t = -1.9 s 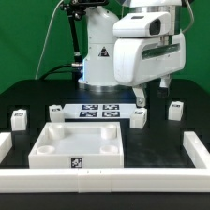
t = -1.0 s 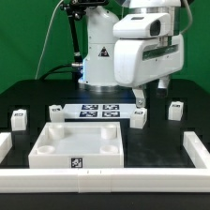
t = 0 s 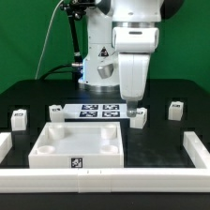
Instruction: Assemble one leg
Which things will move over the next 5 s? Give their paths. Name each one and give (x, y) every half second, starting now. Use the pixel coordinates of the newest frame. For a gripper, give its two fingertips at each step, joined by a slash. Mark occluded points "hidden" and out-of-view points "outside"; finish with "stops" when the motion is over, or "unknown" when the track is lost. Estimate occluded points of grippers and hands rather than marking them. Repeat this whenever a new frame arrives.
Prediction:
white square tabletop: (79, 145) (79, 145) (79, 145) (79, 145) (79, 146) (78, 147) (92, 147) (134, 150) (142, 151) (149, 151) (149, 152)
gripper: (132, 115)/(132, 105) (110, 120)/(108, 110) (92, 131)/(93, 119) (91, 138)/(93, 126) (92, 133)/(93, 131) (92, 132)/(92, 131) (104, 133)/(104, 132) (139, 134)/(139, 133) (154, 137)/(154, 136) (154, 137)/(153, 135) (155, 143)/(152, 130)

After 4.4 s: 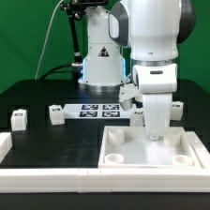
gripper: (154, 137)/(153, 136) (155, 143)/(152, 130) (155, 144)/(152, 130) (154, 124)/(154, 113) (152, 124)/(156, 112) (148, 120)/(168, 112) (151, 118)/(180, 114) (154, 116)/(183, 116) (158, 113)/(185, 113) (154, 112)/(180, 112) (158, 104)/(184, 105)

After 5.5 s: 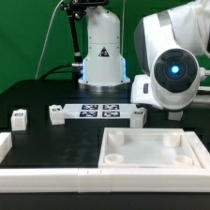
white table leg with tags: (176, 111) (176, 111) (176, 111) (177, 109) (178, 102) (179, 94) (178, 89) (173, 89) (173, 91) (173, 94) (173, 97)
gripper: (160, 103)/(187, 104) (164, 106)/(190, 108) (166, 107)/(190, 109) (172, 108)/(183, 108) (172, 105)/(183, 106) (171, 85)/(183, 86) (173, 89)/(185, 89) (164, 88)/(177, 87) (166, 90)/(179, 89) (163, 97)/(177, 94) (163, 99)/(177, 97)

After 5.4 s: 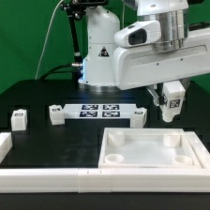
white table leg with tags: (172, 101) (180, 110) (179, 114) (178, 123) (184, 134) (184, 138) (187, 140) (186, 140) (181, 139) (180, 140) (184, 141)
gripper: (162, 105)/(177, 102) (168, 116)/(183, 112) (163, 120)/(179, 116) (167, 129)/(183, 125) (173, 138)/(188, 134) (172, 143)/(188, 140) (175, 146)/(191, 142) (165, 148)/(200, 140) (165, 137)/(201, 130) (166, 126)/(202, 119) (172, 125)/(208, 114)

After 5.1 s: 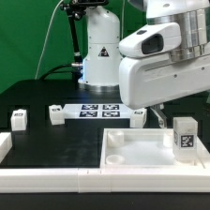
gripper: (170, 126)/(206, 115) (170, 127)/(208, 118) (171, 128)/outside (166, 134)/(205, 127) (175, 132)/(193, 129) (174, 132)/(193, 130) (176, 130)/(192, 132) (179, 129)/(192, 133) (170, 131)/(207, 133) (169, 134)/outside (165, 137)/(202, 130)

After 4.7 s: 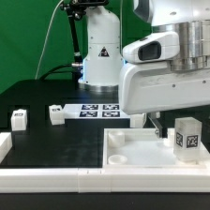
white table leg with tags: (187, 141) (185, 141) (184, 141) (183, 141) (184, 141) (186, 142) (187, 142) (187, 142) (187, 142) (182, 141) (185, 142)
gripper: (166, 137)/(205, 130) (171, 136)/(196, 132) (175, 135)/(194, 133) (173, 133)/(190, 135) (176, 132)/(186, 136) (171, 130)/(191, 137) (166, 129)/(203, 133) (165, 134)/(206, 132) (164, 136)/(200, 133) (173, 135)/(191, 134) (177, 134)/(195, 136)

